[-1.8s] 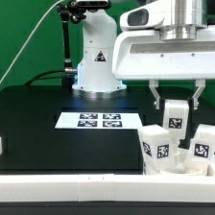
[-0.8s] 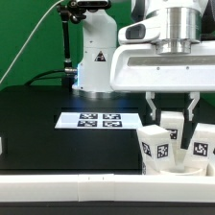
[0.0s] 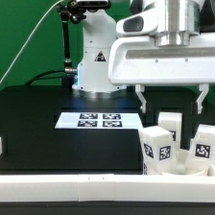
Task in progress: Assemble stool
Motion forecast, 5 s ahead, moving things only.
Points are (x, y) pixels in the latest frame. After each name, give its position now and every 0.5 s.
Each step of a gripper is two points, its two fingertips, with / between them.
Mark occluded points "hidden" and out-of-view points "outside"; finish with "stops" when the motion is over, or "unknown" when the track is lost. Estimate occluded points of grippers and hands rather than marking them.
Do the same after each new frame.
white tagged stool leg: (170, 135) (170, 135) (170, 135) (170, 135) (170, 135) (170, 135) (168, 135) (169, 134) (172, 134) (174, 134) (176, 133)
white tagged stool leg: (158, 151) (158, 151) (158, 151) (158, 151) (158, 151) (158, 151) (158, 151) (157, 150) (154, 148) (152, 146) (151, 145)
white tagged stool leg: (203, 150) (203, 150) (203, 150) (203, 150) (203, 150) (203, 150) (202, 149) (202, 150) (200, 151) (198, 152) (196, 152)
gripper: (152, 110)/(192, 109) (151, 100)/(193, 99) (143, 104)/(184, 104) (144, 105)/(186, 107) (151, 113)/(192, 115) (151, 117)/(185, 118) (159, 117)/(179, 118) (161, 118)/(179, 121) (173, 117)/(184, 122) (182, 117)/(183, 123) (186, 116)/(183, 123)

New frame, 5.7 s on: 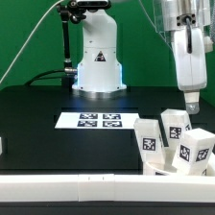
gripper: (189, 101)/(195, 111) (182, 99)/(213, 103) (179, 100)/outside (179, 104)/outside (180, 109)/(210, 103) (180, 116)/(197, 108) (175, 124)/(192, 115) (177, 121)/(188, 117) (171, 121)/(190, 119) (170, 120)/(191, 121) (173, 120)/(191, 123)

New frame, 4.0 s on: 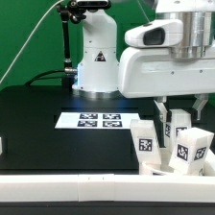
white tagged stool leg: (177, 133) (178, 133) (180, 134) (184, 135) (185, 135) stops
gripper: (171, 121)/(190, 119) (170, 120)/(191, 121) (173, 120)/(191, 123) (177, 119)/(187, 124) (181, 117)/(185, 124) (187, 109)/(213, 117) (180, 111)/outside (176, 120)/outside (174, 122)/(209, 117) (182, 122)/(199, 114) (186, 123)/(189, 114)

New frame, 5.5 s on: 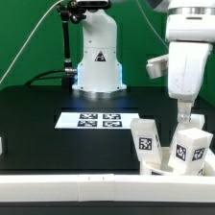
white tagged stool leg: (186, 136) (184, 137) (184, 137) (187, 139) (189, 141) stops
white tagged stool leg: (146, 142) (145, 142) (146, 142) (150, 140) (153, 138) stops
white tagged stool leg: (190, 153) (188, 153) (188, 153) (186, 153) (183, 153) (179, 153) (177, 153) stops
gripper: (185, 121)/(187, 117) (177, 121)/(188, 118) (175, 121)/(192, 120) (173, 120)/(194, 120) (181, 119)/(202, 121) (184, 119)/(201, 121) (180, 114)/outside (177, 114)/outside (186, 110)/outside (190, 112)/outside (204, 114)/(205, 107)

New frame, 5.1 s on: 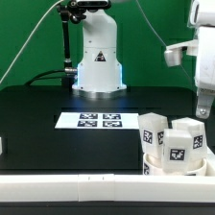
white tagged stool leg: (190, 141) (190, 141) (190, 141) (188, 142) (183, 142) (178, 141) (174, 140) (173, 141) (173, 142) (176, 144) (181, 146)
white tagged stool leg: (154, 137) (154, 137) (154, 137) (152, 137) (149, 137) (148, 134) (155, 131) (164, 130) (171, 130) (181, 133) (190, 135)
white tagged stool leg: (177, 153) (177, 153) (177, 153) (174, 153) (167, 153) (151, 148) (138, 141) (135, 137) (137, 135) (141, 135) (146, 135)
round white stool seat: (175, 166) (175, 166) (175, 166) (173, 166) (168, 166) (160, 164) (154, 161) (155, 160) (158, 160) (163, 161) (169, 162)
gripper: (203, 115)/(202, 107) (208, 122)/(189, 112) (209, 128)/(184, 116) (200, 126)/(188, 120) (187, 127)/(187, 121) (183, 126)/(190, 122) (168, 123)/(187, 123) (168, 121)/(189, 125) (167, 123)/(187, 128) (170, 124)/(184, 130) (175, 126)/(179, 131)

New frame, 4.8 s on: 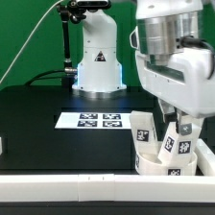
white tagged stool leg: (178, 145) (184, 148) stops
white tagged stool leg: (186, 134) (195, 136) stops
white tagged stool leg: (143, 135) (150, 136) stops
round white stool seat: (166, 162) (173, 163) stops
gripper: (173, 125)/(183, 132) (182, 127)/(182, 131) (190, 109)/(201, 118) (183, 109)/(210, 116) (176, 109)/outside (170, 111)/(213, 107) (167, 116)/(206, 108) (175, 124)/(195, 115) (183, 126)/(185, 117) (183, 130)/(181, 119) (178, 136)/(177, 125)

